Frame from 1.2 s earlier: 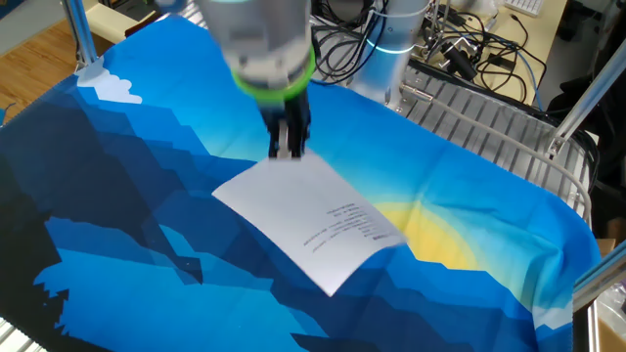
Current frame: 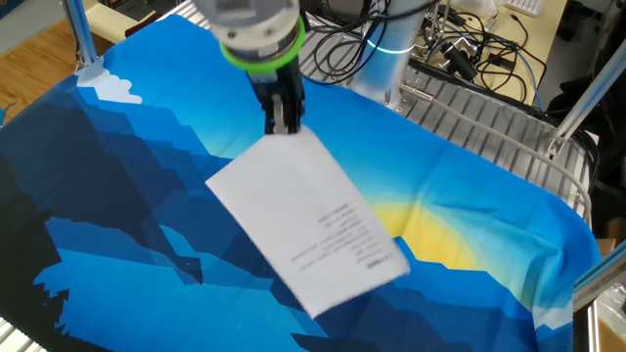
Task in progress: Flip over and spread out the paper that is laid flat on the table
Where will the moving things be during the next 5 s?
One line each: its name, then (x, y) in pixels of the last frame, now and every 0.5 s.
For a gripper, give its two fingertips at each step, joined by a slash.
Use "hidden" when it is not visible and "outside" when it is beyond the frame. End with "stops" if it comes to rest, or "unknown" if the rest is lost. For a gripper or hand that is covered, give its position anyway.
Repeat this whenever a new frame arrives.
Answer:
white printed paper sheet: (307, 219) (308, 206) (308, 201) (311, 211) (318, 211) (324, 206) (322, 192) (306, 171) (286, 154) (279, 147) (294, 155)
black two-finger gripper: (283, 134)/(285, 130) (282, 129)/(284, 125) (281, 135)/(284, 131) (284, 146)/(286, 140) (294, 141)/(294, 136) (306, 143)/(304, 138) (311, 134)/(308, 130) (298, 115)/(293, 112) (281, 101)/(276, 98) (279, 103)/(274, 100) (297, 122)/(293, 118)

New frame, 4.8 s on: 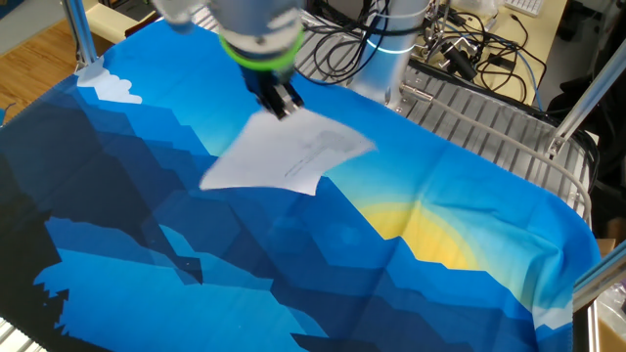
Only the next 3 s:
white printed paper sheet: (288, 153) (303, 159) (310, 165) (312, 173) (309, 188) (325, 206) (342, 235)
black two-finger gripper: (291, 113)/(287, 110) (307, 136)/(303, 131) (317, 148)/(313, 143) (329, 163)/(325, 157) (344, 184)/(339, 177) (346, 204)/(342, 196) (350, 213)/(347, 207)

